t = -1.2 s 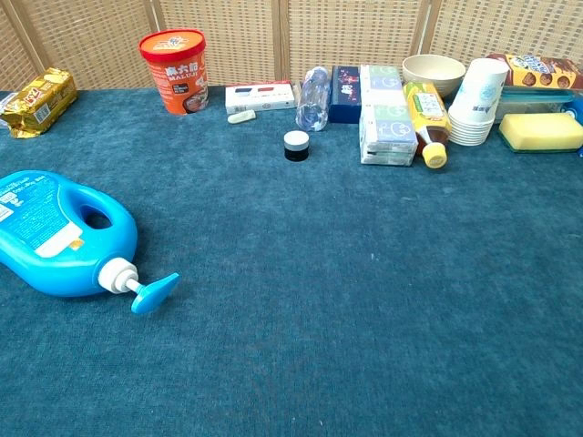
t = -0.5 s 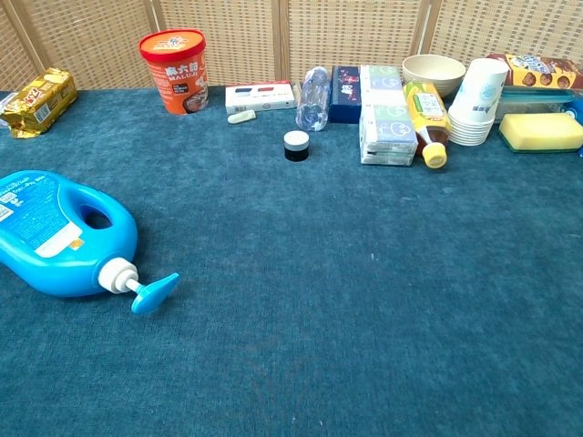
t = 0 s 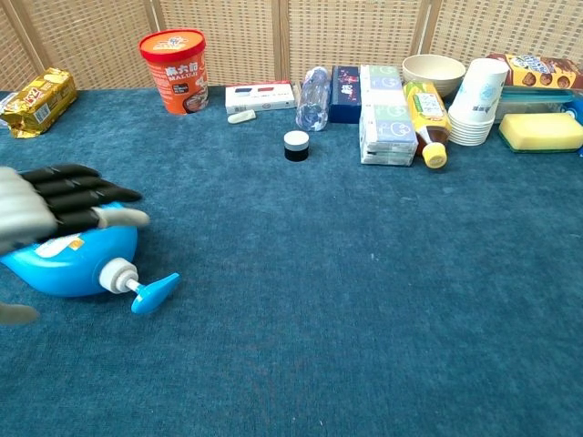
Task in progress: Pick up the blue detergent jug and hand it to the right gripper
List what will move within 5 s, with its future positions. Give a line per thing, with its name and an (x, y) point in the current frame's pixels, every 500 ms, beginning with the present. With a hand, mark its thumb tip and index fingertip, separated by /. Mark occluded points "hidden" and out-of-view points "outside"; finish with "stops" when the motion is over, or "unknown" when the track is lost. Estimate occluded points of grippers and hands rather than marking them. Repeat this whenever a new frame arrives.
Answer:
blue detergent jug: (62, 235) (62, 235) (62, 234) (54, 218) (71, 203) (150, 199) (258, 175) (375, 135) (381, 64) (383, 67) (457, 58)
left robot hand: (35, 314)/(147, 219) (102, 320)/(201, 248) (126, 304)/(175, 269) (126, 258)/(147, 232) (113, 165)/(119, 136) (97, 81)/(82, 62) outside outside outside outside outside
right robot hand: outside outside outside outside outside outside outside outside outside (573, 39)/(559, 11) (549, 33)/(505, 2)

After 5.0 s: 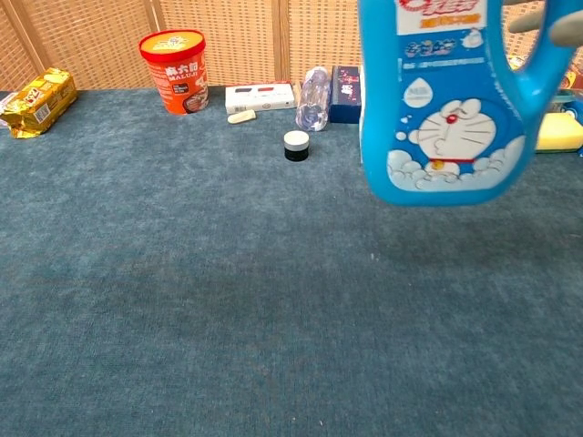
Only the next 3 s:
blue detergent jug: (460, 59) (437, 52) (461, 62) (500, 74) (525, 80) (547, 78) (576, 66)
right robot hand: (553, 34)/(506, 2) (516, 20)/(505, 5) (525, 6)/(519, 2) outside outside outside outside

